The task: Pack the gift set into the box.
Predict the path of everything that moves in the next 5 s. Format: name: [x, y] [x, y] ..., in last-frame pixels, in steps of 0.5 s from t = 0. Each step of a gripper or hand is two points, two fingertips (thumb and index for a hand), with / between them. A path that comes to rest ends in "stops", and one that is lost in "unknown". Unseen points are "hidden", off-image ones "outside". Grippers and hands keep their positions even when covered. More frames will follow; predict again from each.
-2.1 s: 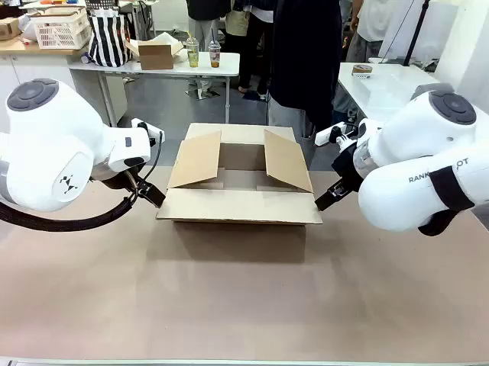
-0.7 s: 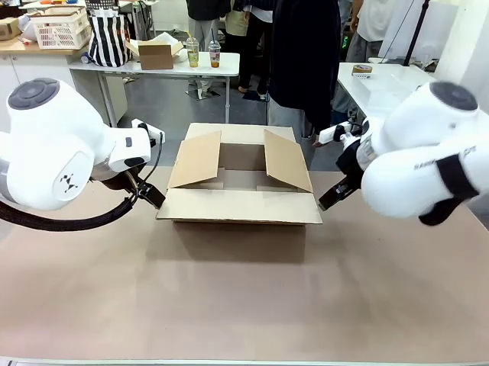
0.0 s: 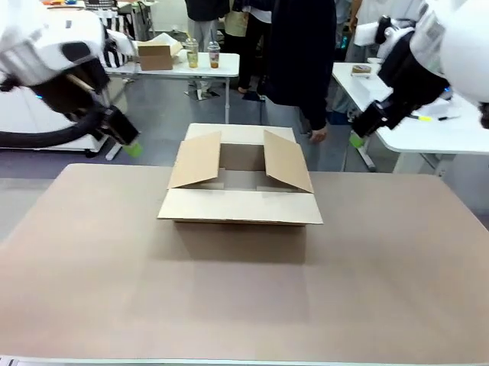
gray zippered pouch: [432, 95] hidden [432, 95] [431, 94] [430, 92] [431, 80] [430, 41] [388, 59] [389, 66] [388, 82] [390, 84]
hand on the left: [326, 133]/[320, 142] [338, 132]/[331, 141] [365, 113]/[358, 121] [392, 89]/[388, 94] [411, 91]/[413, 95] [431, 80]/[438, 83] [439, 30]/[442, 39] [393, 48]/[395, 55] [404, 57]/[405, 66] [400, 77]/[404, 85] [397, 82]/[403, 88]
hand on the right: outside outside outside outside outside [367, 69]/[371, 71] outside [375, 42]/[381, 43] [383, 43]/[390, 45] [387, 63]/[395, 67] [387, 68]/[394, 71]
robot's left gripper: [135, 154]/[104, 138] [133, 116]/[116, 119] [99, 54]/[119, 95] [96, 59]/[116, 100] [96, 59]/[115, 100] [188, 95]/[164, 115] [215, 162]/[183, 153] [227, 161]/[196, 149] [226, 164]/[197, 151] [216, 165]/[188, 148] [196, 144]/[166, 125]
robot's right gripper: [387, 128]/[354, 142] [375, 145]/[352, 133] [421, 106]/[434, 51] [414, 109]/[425, 52] [420, 109]/[432, 53] stops

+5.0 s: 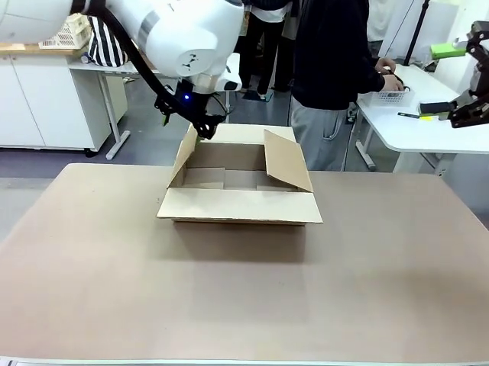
small white case: [435, 106] [435, 106] [430, 83] [415, 55] [398, 51] [396, 59] hidden hidden hidden hidden hidden
hand on the left: [397, 82]/[403, 88] [409, 85]/[417, 90] [429, 80]/[439, 83] [414, 54]/[422, 61] [395, 48]/[400, 57] [393, 56]/[397, 65] outside [389, 78]/[393, 83] [390, 77]/[393, 83] [396, 80]/[400, 86] [425, 98]/[433, 100]
hand on the right: [387, 68]/[394, 71] [388, 66]/[397, 70] outside [385, 45]/[394, 45] [387, 40]/[398, 39] outside outside outside outside outside outside
robot's left gripper: [196, 144]/[166, 125] [165, 135]/[132, 119] [153, 132]/[117, 131] [152, 144]/[118, 154] [141, 148]/[111, 162] stops
robot's right gripper: [419, 109]/[430, 54] [419, 109]/[430, 53] [419, 109]/[430, 53] [419, 109]/[430, 53] [419, 109]/[430, 53] [419, 109]/[431, 53] [315, 133]/[294, 101] [285, 140]/[255, 124] [285, 140]/[255, 124] [287, 143]/[255, 135] [310, 157]/[273, 159]

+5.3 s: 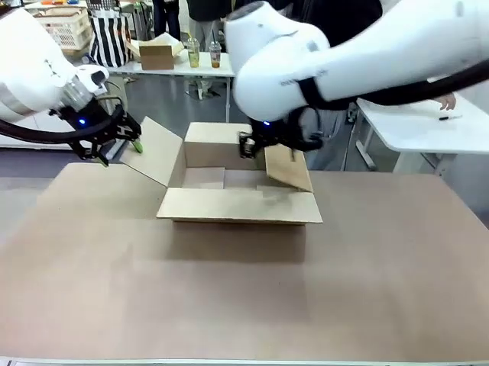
white pen with black cap: [450, 117] [436, 117] hidden hidden hidden hidden hidden hidden hidden hidden hidden
hand on the left: [442, 108]/[452, 108] [426, 115]/[436, 118] outside outside [390, 82]/[395, 88] outside [303, 136]/[299, 143] [305, 135]/[298, 141] outside outside outside
robot's right gripper: [290, 160]/[256, 166] [273, 145]/[239, 149] [284, 153]/[252, 161] [301, 151]/[269, 163] [338, 132]/[303, 143] [358, 163]/[321, 164] [358, 180]/[325, 169] [359, 176]/[324, 168] stops

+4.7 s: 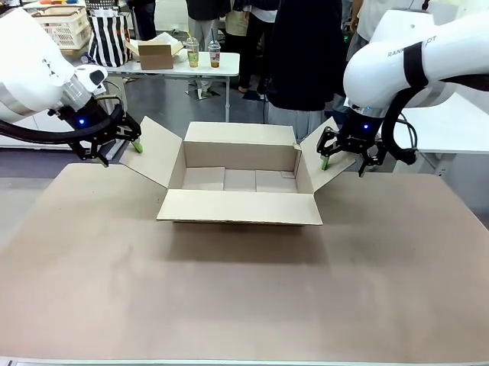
white plastic basket: hidden hidden [307, 99] [271, 100] [250, 116] [240, 168] [241, 173] stops
gray zippered pouch: hidden hidden [319, 96] [280, 97] [257, 115] [249, 178] stops
small white case: hidden hidden [312, 91] [281, 91] hidden [260, 164] [260, 169] stops
hand on the left: outside outside [284, 92]/[287, 102] [232, 87]/[232, 98] [202, 104]/[194, 113] [192, 164]/[181, 174] [200, 165]/[184, 174] outside outside outside outside
hand on the right: outside outside [329, 81]/[337, 85] [308, 87]/[317, 93] [297, 103]/[307, 113] [288, 155]/[298, 165] [285, 156]/[296, 168] [293, 145]/[299, 152] outside outside outside
robot's right gripper: [359, 176]/[324, 168] [359, 176]/[324, 168] [359, 176]/[324, 168] [359, 176]/[324, 168] [359, 176]/[324, 168] [359, 176]/[324, 168] [359, 176]/[324, 168] [359, 176]/[324, 168] [359, 176]/[324, 168] [359, 176]/[324, 168] [359, 164]/[325, 153]

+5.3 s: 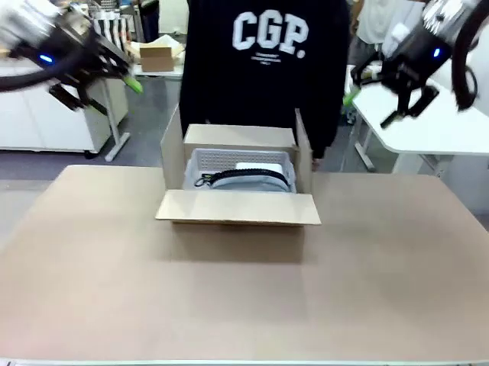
brown cardboard box: [238, 174] [239, 174] [240, 175] [239, 175] [240, 177] [240, 183] [240, 183] [240, 184] [240, 184] [238, 198] [242, 209]
hand on the left: outside outside outside [190, 140]/[183, 149] [186, 140]/[189, 148] [197, 149]/[177, 159] [211, 155]/[199, 166] [225, 160]/[221, 173] [226, 164]/[219, 190] [219, 160]/[191, 177] [218, 162]/[190, 173]
hand on the right: [315, 162]/[316, 170] [309, 154]/[312, 162] [302, 145]/[309, 153] [293, 143]/[298, 150] [300, 140]/[291, 150] [255, 143]/[260, 154] [254, 143]/[257, 154] [252, 143]/[255, 155] [254, 143]/[254, 155] [269, 173]/[284, 182] [266, 169]/[284, 177]
robot's left gripper: [138, 90]/[107, 112] [83, 62]/[85, 109] [76, 75]/[80, 121] stops
robot's right gripper: [381, 128]/[346, 104] [424, 124]/[415, 75] [426, 130]/[421, 81] [428, 127]/[423, 77] stops

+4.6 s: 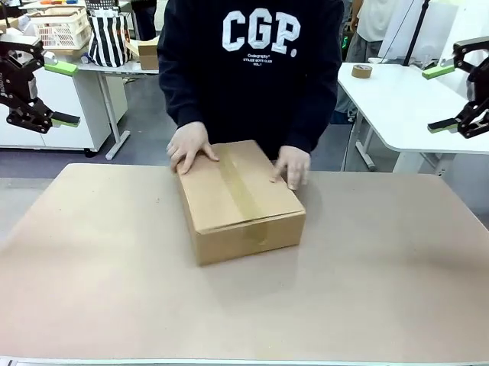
brown cardboard box: [238, 202] [244, 211] [246, 220] stops
hand on the left: [217, 159]/[184, 173] [219, 162]/[191, 173] stops
hand on the right: [273, 181]/[292, 188] [265, 167]/[283, 175] [258, 154]/[270, 170] [263, 157]/[267, 171] stops
robot's left gripper: [75, 73]/[79, 119] [75, 73]/[79, 119] [75, 73]/[79, 119] [75, 73]/[79, 119] [75, 73]/[79, 119] [77, 75]/[80, 120] [137, 117]/[131, 127] [164, 124]/[155, 110] [172, 140]/[174, 122] [182, 189]/[201, 163] [212, 210]/[213, 185]
robot's right gripper: [429, 128]/[424, 77] [429, 128]/[424, 77] [429, 128]/[424, 77] [429, 128]/[424, 78] [429, 128]/[424, 78] [428, 127]/[422, 78] [352, 114]/[336, 93] [318, 98]/[304, 95] [303, 97]/[294, 99] [282, 157]/[286, 175] [263, 188]/[268, 209]

